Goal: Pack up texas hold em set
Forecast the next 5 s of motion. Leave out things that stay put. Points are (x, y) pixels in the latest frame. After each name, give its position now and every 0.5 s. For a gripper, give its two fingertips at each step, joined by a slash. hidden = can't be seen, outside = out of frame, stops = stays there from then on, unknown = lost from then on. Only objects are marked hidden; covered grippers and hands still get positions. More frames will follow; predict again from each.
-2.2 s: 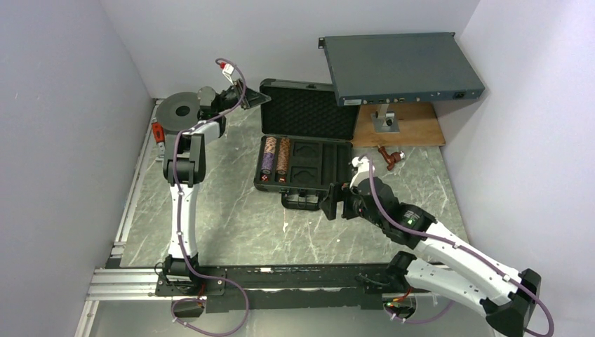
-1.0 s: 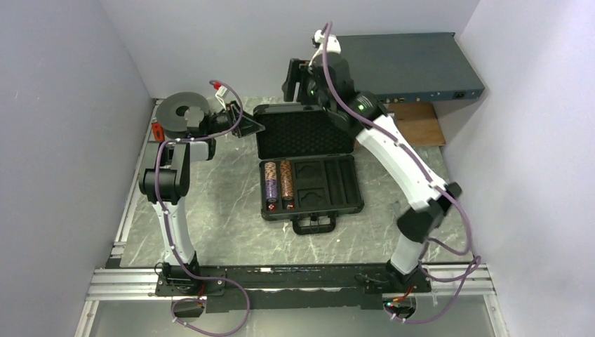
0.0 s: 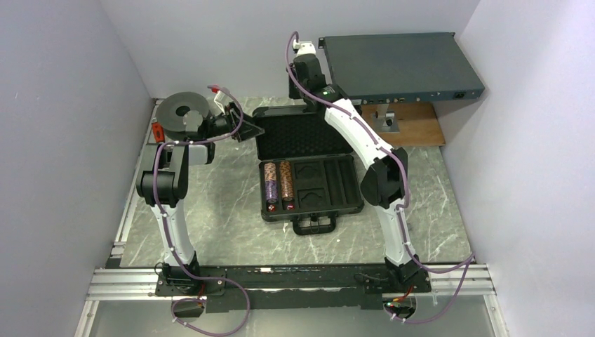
black poker set case: (308, 166) (308, 167) (308, 169) (308, 173) (310, 181) (311, 187) (311, 187) (311, 187) (313, 182) (314, 172) (317, 163)
robot's left gripper: (264, 125)/(265, 131) (264, 127)/(266, 135) (260, 132)/(263, 140) (239, 133)/(247, 142) (226, 144)/(243, 148) (232, 175)/(251, 177) (240, 192)/(258, 193) (250, 197)/(265, 198) (263, 191)/(273, 191) (272, 160)/(282, 160) (280, 138)/(291, 138)
robot's right gripper: (292, 87)/(294, 87) (288, 99)/(289, 99) (287, 105)/(287, 105) (289, 112)/(290, 112) (294, 118)/(294, 118) (290, 136)/(302, 131) (339, 172)/(359, 173) (349, 189)/(371, 192) (346, 189)/(367, 193) (345, 184)/(365, 188) (329, 198)/(348, 200)

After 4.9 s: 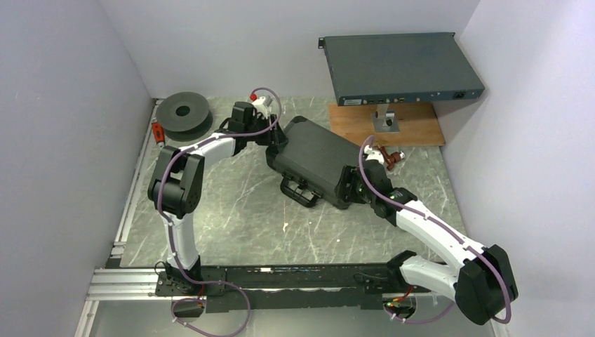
robot's left gripper: (279, 141)/(289, 141) (285, 133)/(295, 135) (293, 134)/(307, 136) (270, 119)/(291, 124) (244, 134)/(260, 134) (261, 181)/(270, 182) (273, 197)/(278, 198) (279, 209)/(284, 209) (285, 206)/(286, 206) (288, 202)/(288, 202) (289, 203)/(289, 203)
robot's right gripper: (335, 190)/(354, 193) (326, 203)/(345, 204) (327, 207)/(348, 207) (327, 200)/(346, 196) (320, 182)/(334, 179) (311, 170)/(316, 169) (306, 171)/(308, 171) (309, 175)/(310, 175) (314, 180)/(316, 180) stops

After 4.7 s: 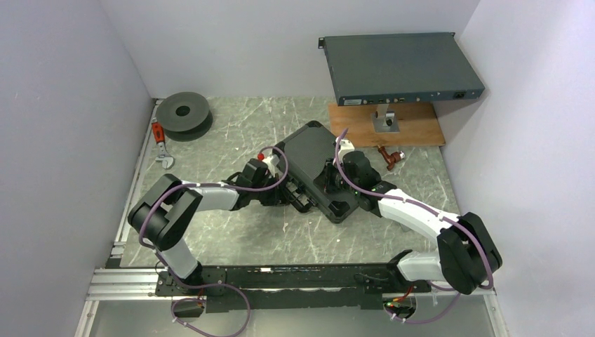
robot's left gripper: (288, 202)/(288, 202) (292, 198)/(292, 198) (292, 196)/(292, 196) (301, 190)/(301, 190) (302, 190)/(302, 190) (301, 197)/(301, 197) (301, 197)/(301, 197) (293, 189)/(293, 189) (284, 186)/(286, 186) (259, 182)/(277, 185) (224, 170)/(250, 175)
robot's right gripper: (315, 181)/(316, 181) (315, 181)/(316, 181) (315, 181)/(316, 181) (315, 181)/(316, 181) (314, 180)/(316, 180) (316, 182)/(317, 182) (315, 184)/(317, 184) (314, 186)/(320, 185) (310, 182)/(321, 180) (305, 178)/(323, 172) (312, 168)/(335, 159)

